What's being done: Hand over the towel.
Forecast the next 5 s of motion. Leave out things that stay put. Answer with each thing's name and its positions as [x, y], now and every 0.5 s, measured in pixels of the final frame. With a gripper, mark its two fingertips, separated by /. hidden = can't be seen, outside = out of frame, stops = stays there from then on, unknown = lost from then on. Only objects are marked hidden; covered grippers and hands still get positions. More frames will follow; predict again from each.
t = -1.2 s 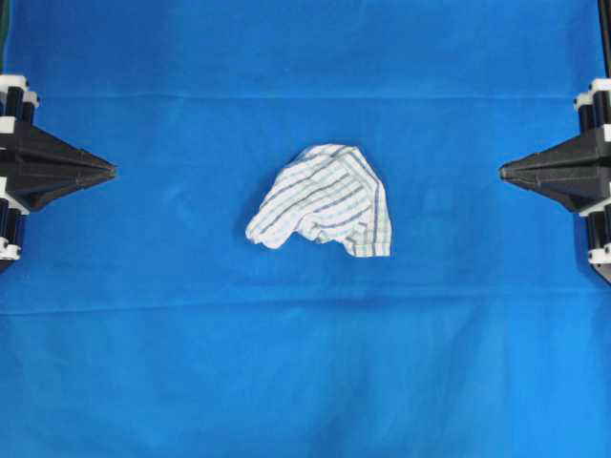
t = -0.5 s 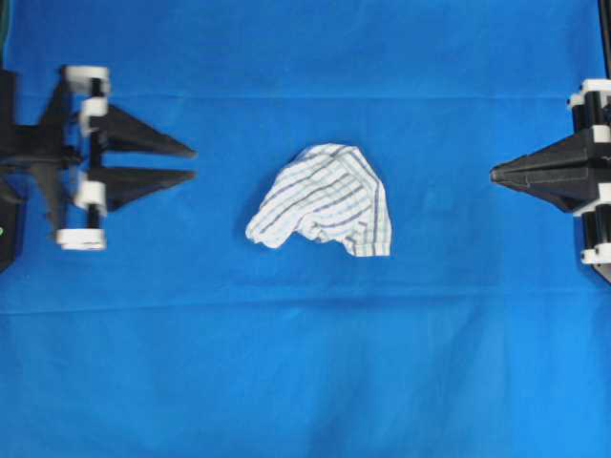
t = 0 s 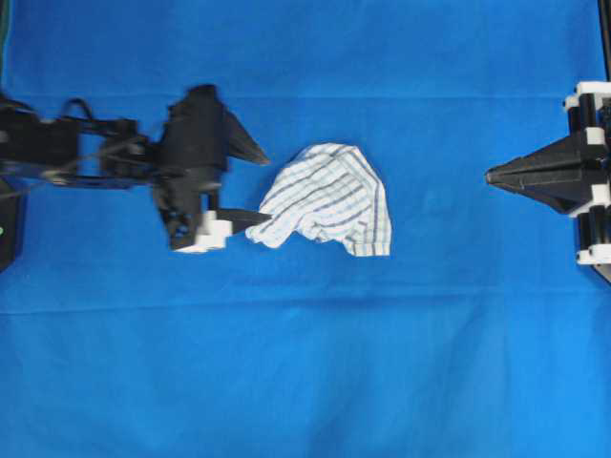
blue-striped white towel: [325, 200] [326, 200] [326, 200] [300, 187] [273, 175] [275, 176] [271, 178] [242, 183] [227, 187] [258, 185] [333, 181]
robot's left gripper: [281, 153]/[280, 226] [307, 179]/[308, 239] [300, 205]/[300, 215] [273, 150]/[273, 163] [231, 147]/[231, 162] [234, 148]/[233, 163] [234, 148]/[234, 163] [234, 151]/[233, 166] [235, 151]/[234, 167] [220, 112]/[216, 205] [154, 103]/[148, 198]
robot's right gripper: [493, 155]/[493, 133] [484, 159]/[483, 137] [480, 160]/[480, 138] [480, 160]/[480, 137] [480, 158]/[479, 136] [434, 159]/[434, 128] [287, 182]/[295, 100] [194, 190]/[205, 108] [200, 163]/[204, 139] [227, 168]/[230, 144] [321, 168]/[323, 144]

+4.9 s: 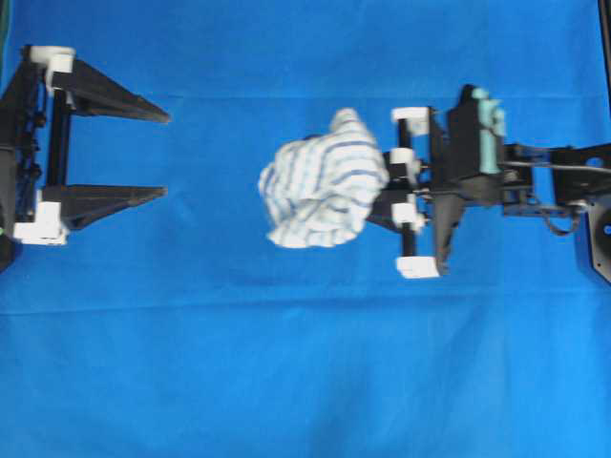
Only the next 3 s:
blue-striped white towel: [324, 181] [330, 162] [321, 157] [320, 172] [309, 181] [290, 188] [272, 194]
robot's right gripper: [303, 169]/[306, 145] [321, 155]/[324, 132] [305, 172]/[310, 155] [303, 178]/[308, 161] [296, 197]/[310, 139] [321, 170]/[332, 98] [334, 163]/[345, 87]

